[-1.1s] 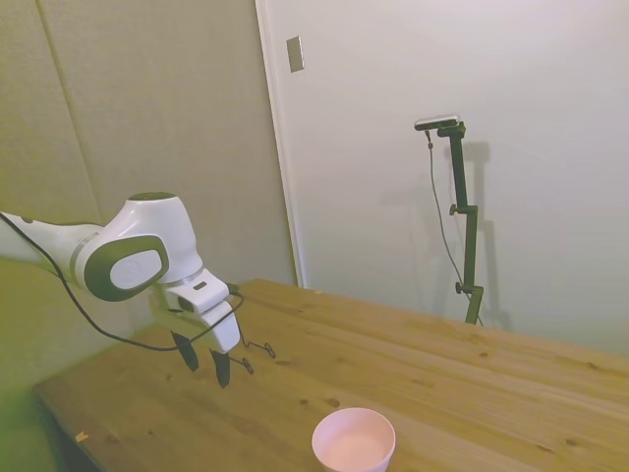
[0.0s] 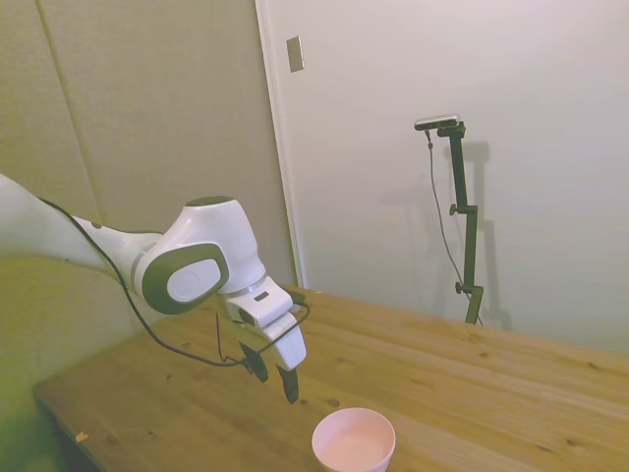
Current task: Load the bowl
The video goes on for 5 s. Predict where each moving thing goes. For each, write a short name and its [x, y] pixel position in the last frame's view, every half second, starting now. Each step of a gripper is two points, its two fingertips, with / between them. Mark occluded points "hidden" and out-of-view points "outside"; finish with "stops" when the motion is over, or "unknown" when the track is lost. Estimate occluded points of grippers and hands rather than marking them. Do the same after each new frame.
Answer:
pink bowl: [354, 442] [354, 442] [354, 442] [353, 442] [349, 442] [338, 431] [312, 388] [280, 356] [256, 330] [247, 320] [243, 320]
gripper: [293, 399]/[267, 380] [319, 419]/[293, 397] [341, 434]/[315, 411] [342, 444]/[317, 421] [337, 441]/[323, 429] [330, 424]/[328, 422] [294, 368]/[294, 368] [263, 340]/[263, 340] [238, 302]/[238, 302] [231, 302]/[231, 302] [230, 300]/[230, 300]

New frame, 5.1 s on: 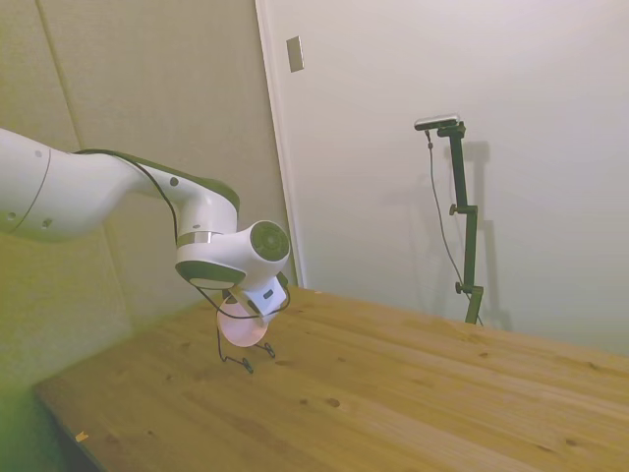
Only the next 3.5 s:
pink bowl: [243, 321] [241, 324] [241, 327] [244, 328] [245, 328] [243, 326] [241, 332] [241, 337]
gripper: [230, 301]/[230, 301] [226, 305]/[226, 305] [229, 307]/[229, 307] [233, 307]/[233, 307] [233, 306]/[233, 306] [234, 305]/[234, 305] [230, 312]/[230, 312] [230, 316]/[230, 316]

